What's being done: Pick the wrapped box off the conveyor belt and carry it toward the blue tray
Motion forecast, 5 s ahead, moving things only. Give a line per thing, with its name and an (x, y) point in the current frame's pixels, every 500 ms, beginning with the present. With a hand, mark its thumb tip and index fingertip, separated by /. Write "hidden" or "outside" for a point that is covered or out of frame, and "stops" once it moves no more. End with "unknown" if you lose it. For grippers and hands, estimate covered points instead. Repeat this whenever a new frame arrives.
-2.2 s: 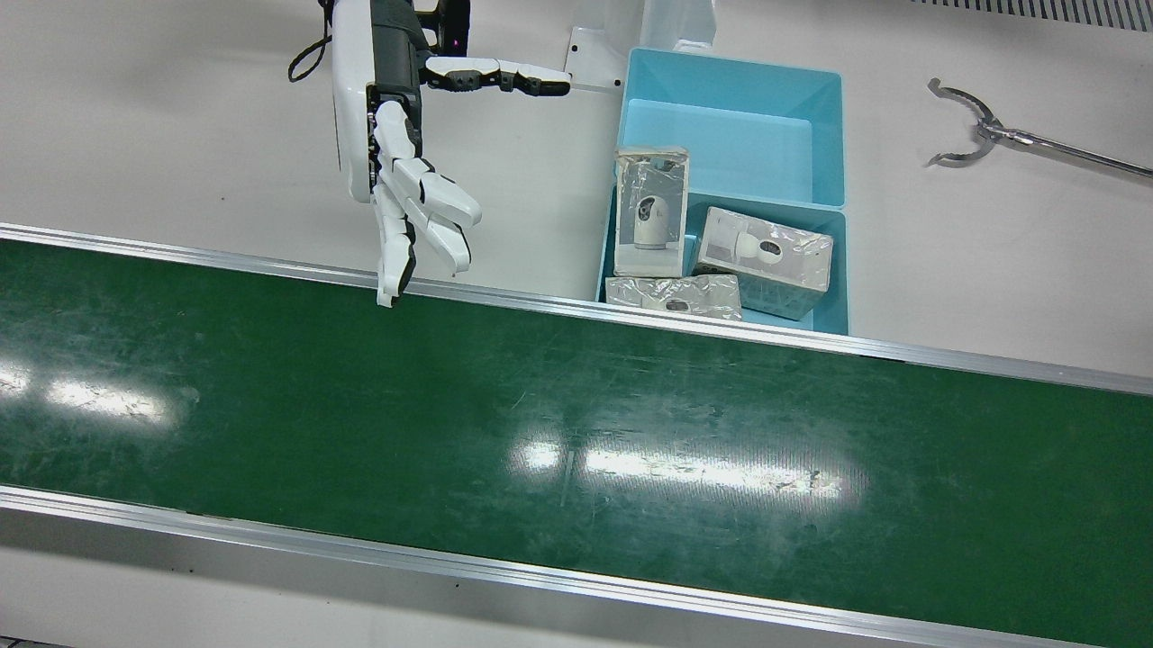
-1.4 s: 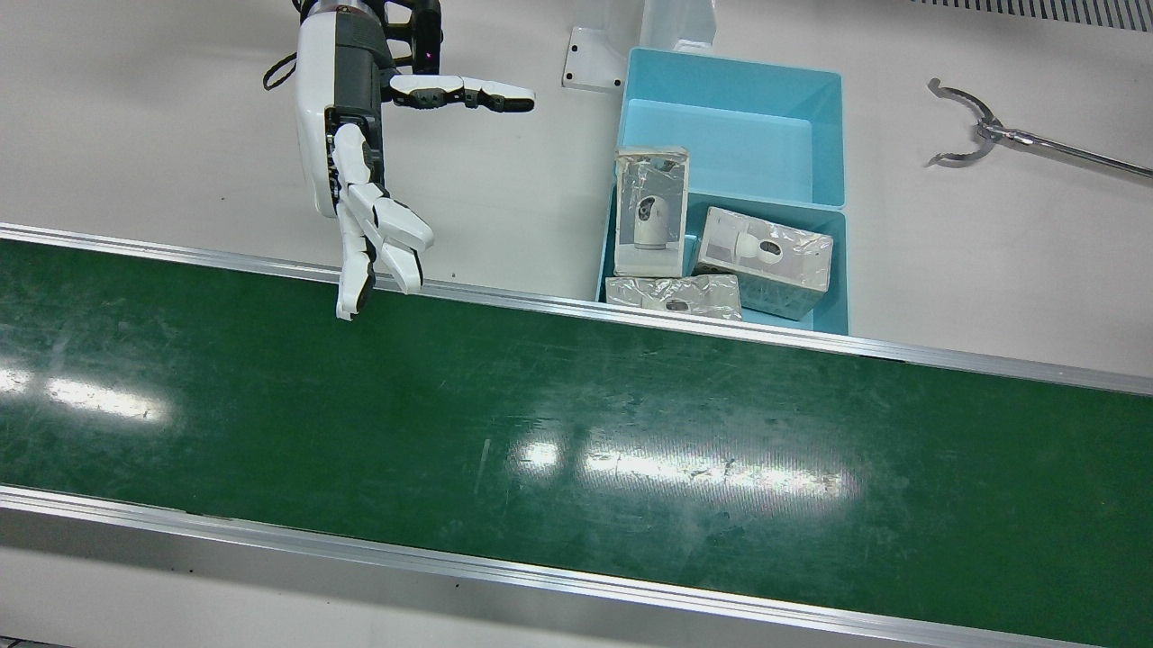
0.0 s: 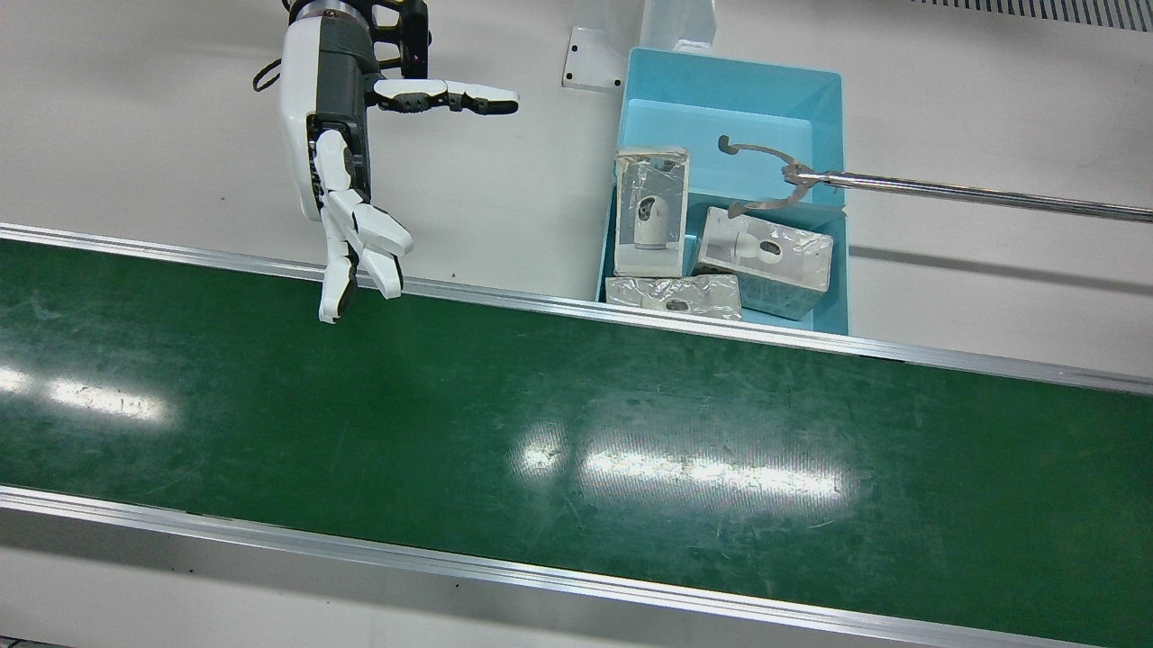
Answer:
plastic-wrapped white box: hidden hidden (1133, 527) (1110, 516) (1079, 506) (1042, 496) (992, 487) (931, 478) (870, 469) (809, 460) (748, 451)
plastic-wrapped white box: (650, 212) (862, 159) (994, 126) hidden hidden hidden hidden hidden hidden hidden hidden
metal reacher claw tool: (919, 189) (1019, 148) (1091, 135) (1119, 170) (1123, 185) (1109, 184) (1108, 185) (1068, 213) (1072, 201) (1097, 168) (1080, 161)
white five-fingered robot hand: (515, 104)/(407, 245) (500, 102)/(384, 246) (479, 94)/(354, 231) (448, 75)/(314, 188) (401, 63)/(244, 167) (342, 56)/(150, 162) (352, 70)/(172, 203) (332, 235)/(187, 410) (338, 280)/(209, 472) (358, 263)/(236, 459) (363, 264)/(246, 459)

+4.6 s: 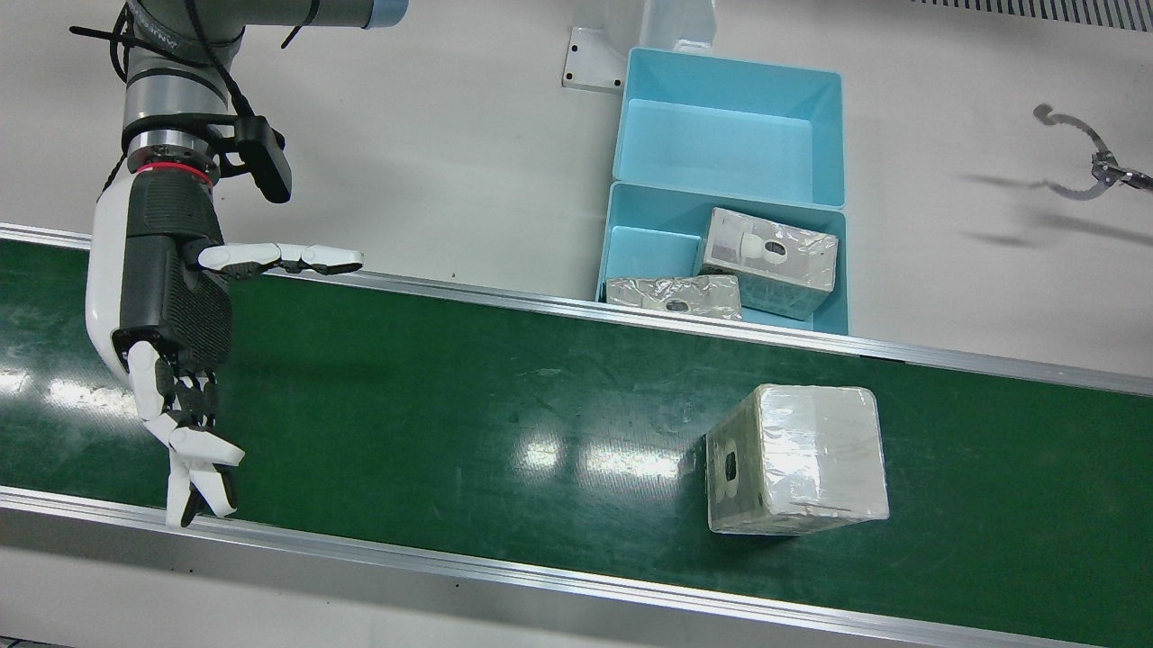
plastic-wrapped white box: (800, 459) (739, 450) (678, 441) (617, 433) (551, 425) (488, 416) (429, 408) (378, 400) (337, 386) (402, 308) (470, 232)
metal reacher claw tool: (1101, 164) (1077, 161) (1053, 157) (1032, 155) stops
white five-fingered robot hand: (360, 261)/(240, 457) (363, 264)/(247, 460) (367, 267)/(254, 462) (372, 270)/(263, 464) (390, 271)/(289, 463) (396, 286)/(296, 478) (397, 302)/(302, 487) (397, 314)/(318, 468) (403, 317)/(338, 444) (460, 227)/(396, 361) (520, 140)/(458, 280)

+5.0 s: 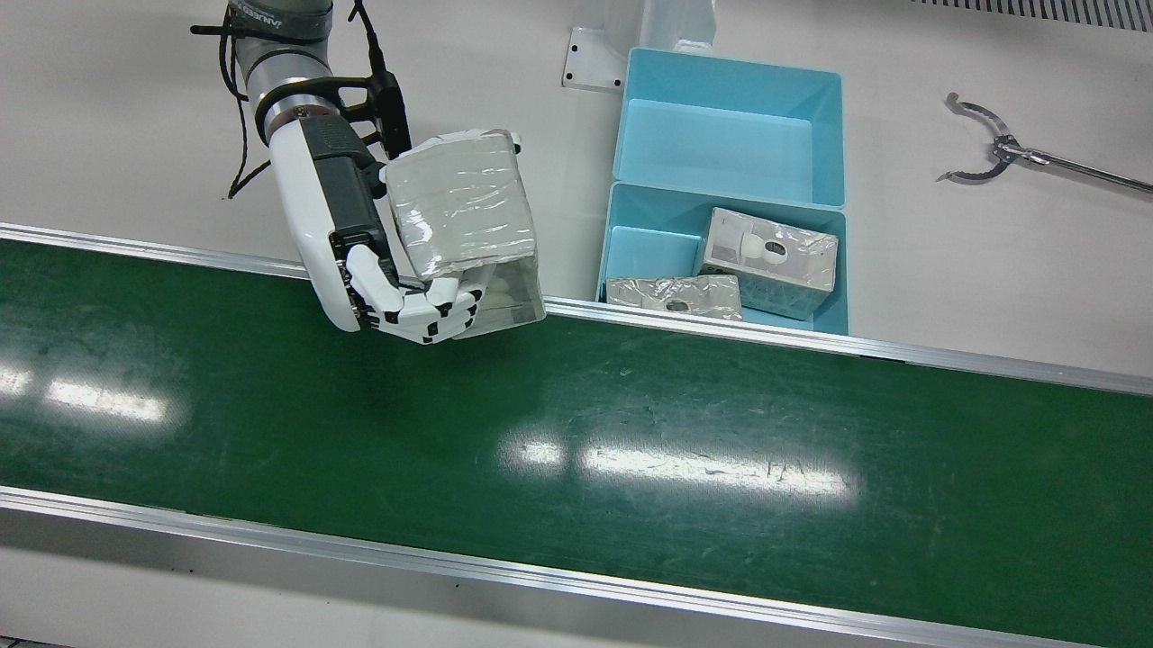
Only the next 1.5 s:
plastic-wrapped white box: (465, 234) (567, 193) (656, 162) (679, 181)
white five-fingered robot hand: (515, 142)/(452, 283) (606, 100)/(568, 233) (683, 65)/(674, 195) (694, 65)/(736, 210)

